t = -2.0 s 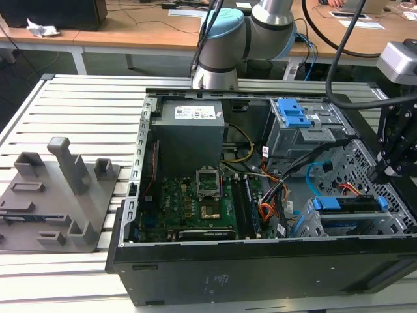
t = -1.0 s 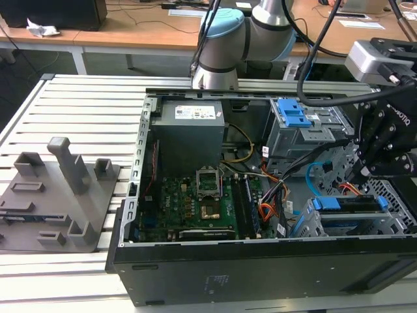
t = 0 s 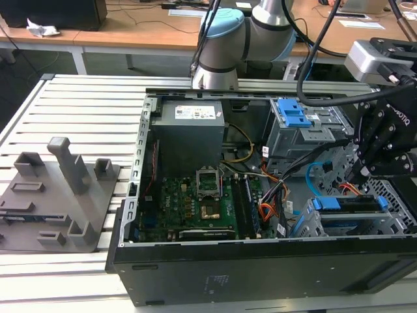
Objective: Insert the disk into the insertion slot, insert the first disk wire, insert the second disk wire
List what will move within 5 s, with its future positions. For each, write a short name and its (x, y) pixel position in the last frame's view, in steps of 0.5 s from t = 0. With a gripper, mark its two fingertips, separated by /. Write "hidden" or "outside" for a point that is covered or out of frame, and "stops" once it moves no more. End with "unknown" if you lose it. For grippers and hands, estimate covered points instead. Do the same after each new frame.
gripper: (355, 179)/(355, 179) (355, 179)/(355, 179) (352, 174)/(357, 185) (348, 166)/(355, 180) (346, 163)/(353, 177) (345, 163)/(355, 177) (342, 161)/(351, 175) (332, 155)/(340, 168) (326, 157)/(334, 170) (322, 159)/(332, 171) (322, 163)/(333, 175)

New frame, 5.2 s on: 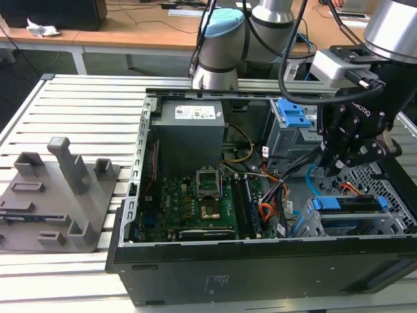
blue SATA cable: (315, 175) (316, 176) (318, 177) (319, 178) (321, 179) (322, 180) (324, 181) (326, 182) (327, 182) stops
gripper: (322, 163)/(333, 175) (326, 168)/(329, 171) (326, 168)/(329, 171) (333, 169)/(336, 172) (338, 178)/(341, 181) (343, 185)/(346, 189) (346, 188)/(349, 191) stops

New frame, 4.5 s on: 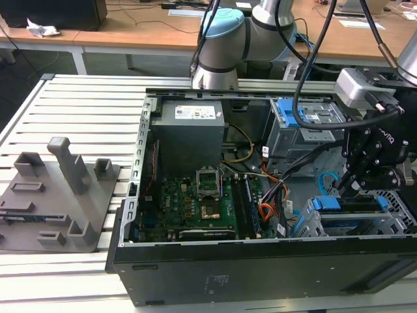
gripper: (345, 189)/(347, 192) (348, 188)/(350, 192) (350, 190)/(352, 194) (352, 190)/(354, 194) (352, 191)/(354, 194) (352, 193)/(354, 197) (352, 195)/(354, 198) stops

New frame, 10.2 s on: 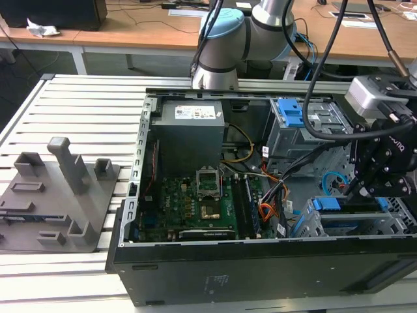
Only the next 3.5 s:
gripper: (353, 194)/(354, 197) (352, 195)/(354, 199) (350, 194)/(354, 201) (362, 179)/(366, 186) (364, 176)/(369, 183) (366, 179)/(367, 180) stops

